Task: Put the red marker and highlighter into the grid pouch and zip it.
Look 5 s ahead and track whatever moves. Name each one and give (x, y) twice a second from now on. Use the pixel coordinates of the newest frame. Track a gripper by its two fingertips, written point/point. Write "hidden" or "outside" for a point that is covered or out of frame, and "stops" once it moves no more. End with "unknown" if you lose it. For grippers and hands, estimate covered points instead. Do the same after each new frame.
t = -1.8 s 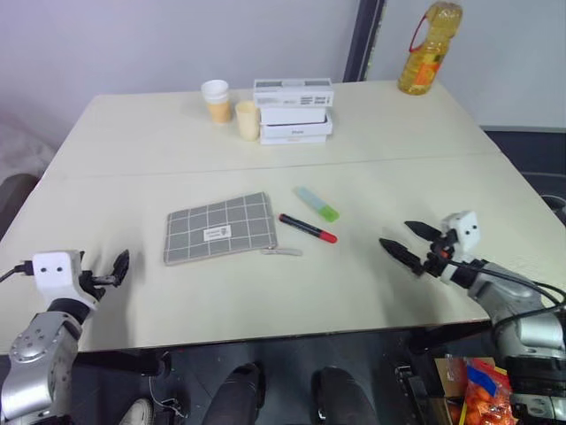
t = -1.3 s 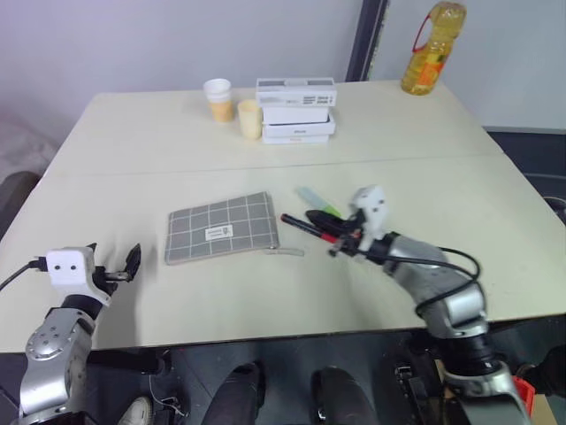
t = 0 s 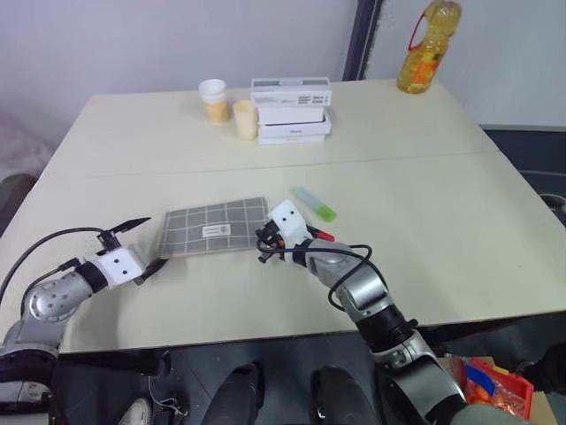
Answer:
grey grid pouch: (216, 228) (209, 222) (198, 215) (213, 198) (230, 193) (238, 196) (246, 202) (248, 197) (248, 191) stops
left gripper: (150, 218)/(169, 257) (157, 221)/(167, 248) (157, 228)/(160, 236) (177, 222)/(181, 227) (196, 217)/(200, 222) (207, 217)/(212, 222) (219, 220)/(225, 224) (218, 220)/(224, 223) (216, 215)/(221, 219) (218, 211)/(224, 215) (221, 211)/(227, 214)
right gripper: (261, 236)/(264, 231) (259, 225)/(268, 217) (258, 214)/(272, 200) (259, 211)/(285, 187) (270, 197)/(283, 187) (261, 202)/(265, 199) (235, 222)/(239, 218) (241, 215)/(247, 206) (259, 203)/(275, 189) (261, 196)/(278, 186) (249, 198)/(255, 194)

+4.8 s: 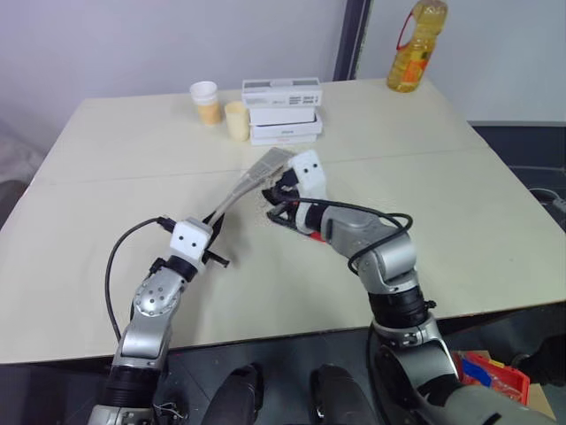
grey grid pouch: (249, 183) (250, 197) (247, 189) (242, 181) (249, 179) (248, 183) (243, 195) (236, 177) (230, 197) (267, 204) (264, 198)
left gripper: (219, 209)/(225, 212) (224, 214)/(230, 217) (217, 215)/(224, 217) (210, 211)/(216, 212) (218, 210)/(223, 212) (218, 209)/(223, 211) (218, 209)/(224, 211) (202, 203)/(207, 206) (203, 212)/(207, 217) (235, 212)/(239, 220) (223, 212)/(240, 235)
right gripper: (262, 190)/(269, 187) (230, 209)/(233, 205) (244, 205)/(257, 196) (260, 202)/(284, 187) (259, 184)/(280, 175) (253, 190)/(257, 187) (225, 210)/(229, 206) (247, 205)/(269, 186) (239, 214)/(261, 195) (247, 199)/(249, 219) (249, 195)/(251, 202)

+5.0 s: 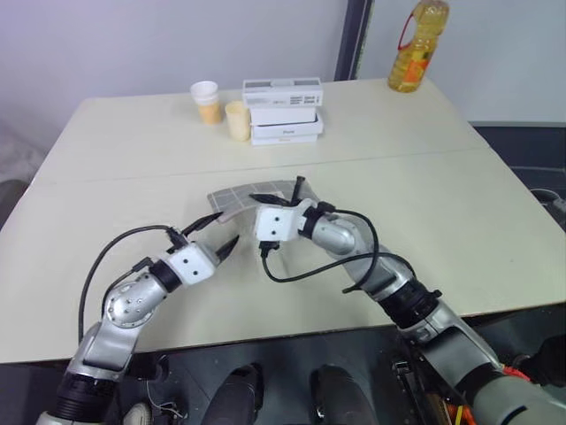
grey grid pouch: (264, 198) (253, 208) (250, 212) (237, 180) (247, 183) (247, 184) (249, 190) (252, 184) (254, 183) (250, 183) (246, 183)
left gripper: (223, 212)/(240, 235) (228, 204)/(244, 230) (233, 213)/(234, 221) (210, 195)/(215, 200) (218, 197)/(223, 203) (220, 199)/(225, 204) (218, 204)/(225, 208) (215, 211)/(223, 214) (218, 203)/(227, 206) (217, 202)/(225, 205) (216, 201)/(224, 204)
right gripper: (249, 195)/(251, 202) (240, 206)/(244, 212) (241, 205)/(241, 219) (249, 207)/(264, 186) (261, 189)/(279, 175) (260, 188)/(264, 184) (221, 211)/(224, 206) (201, 214)/(205, 209) (227, 205)/(235, 190) (262, 199)/(272, 186) (296, 194)/(308, 182)

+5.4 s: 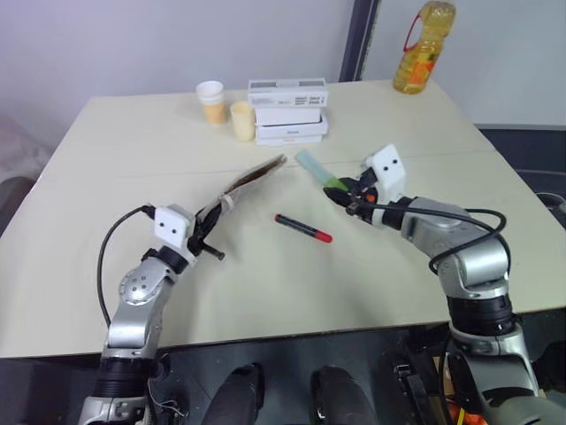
grey grid pouch: (243, 182) (253, 183) (253, 185) (256, 189) (257, 191) (258, 189) (256, 200) (255, 192) (254, 184) stops
green highlighter: (322, 173) (305, 190) (304, 185) (304, 187) (304, 193) (304, 198) (306, 208) (287, 196) (267, 184) (254, 178) (257, 179)
red and black marker: (304, 228) (304, 228) (304, 228) (304, 228) (304, 228) (304, 228) (304, 228) (304, 228) (304, 228) (306, 228) (307, 202)
left gripper: (216, 201)/(222, 203) (225, 200)/(232, 203) (229, 201)/(235, 204) (230, 203)/(237, 207) (232, 205)/(238, 209) (233, 202)/(239, 205) (241, 219)/(247, 223) (234, 209)/(241, 213) (228, 200)/(234, 203) (225, 195)/(231, 197) (227, 195)/(233, 198)
right gripper: (324, 189)/(337, 179) (308, 205)/(320, 194) (308, 201)/(321, 190) (308, 203)/(321, 191) (309, 209)/(322, 197) (310, 213)/(322, 201) (311, 220)/(323, 206) (309, 230)/(324, 212) (307, 240)/(326, 218) (308, 243)/(321, 229) (318, 215)/(326, 205)

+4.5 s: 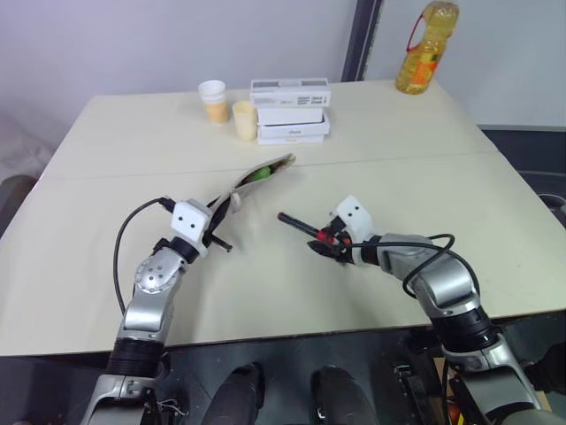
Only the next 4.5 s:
grey grid pouch: (252, 180) (254, 181) (259, 186) (268, 196) (281, 208) (284, 185) (296, 172) (293, 177) (283, 186) (272, 197)
green highlighter: (254, 178) (257, 179) (266, 183) (279, 192) hidden (302, 172) hidden hidden hidden hidden
red and black marker: (306, 228) (307, 202) (299, 197) (301, 205) (290, 211) (289, 185) hidden hidden hidden hidden
left gripper: (225, 195)/(231, 197) (227, 195)/(233, 198) (234, 199)/(240, 203) (243, 208)/(249, 213) (257, 223)/(262, 229) (252, 195)/(259, 199) (264, 183)/(271, 187) (262, 187)/(268, 190) (251, 194)/(258, 197) (239, 201)/(246, 204)
right gripper: (308, 243)/(321, 229) (318, 215)/(326, 205) (312, 210)/(319, 199) (315, 214)/(321, 204) (290, 219)/(294, 212) (298, 211)/(312, 180) (275, 204)/(292, 182) (295, 187)/(301, 180) (330, 174)/(335, 166) (355, 165)/(357, 159)

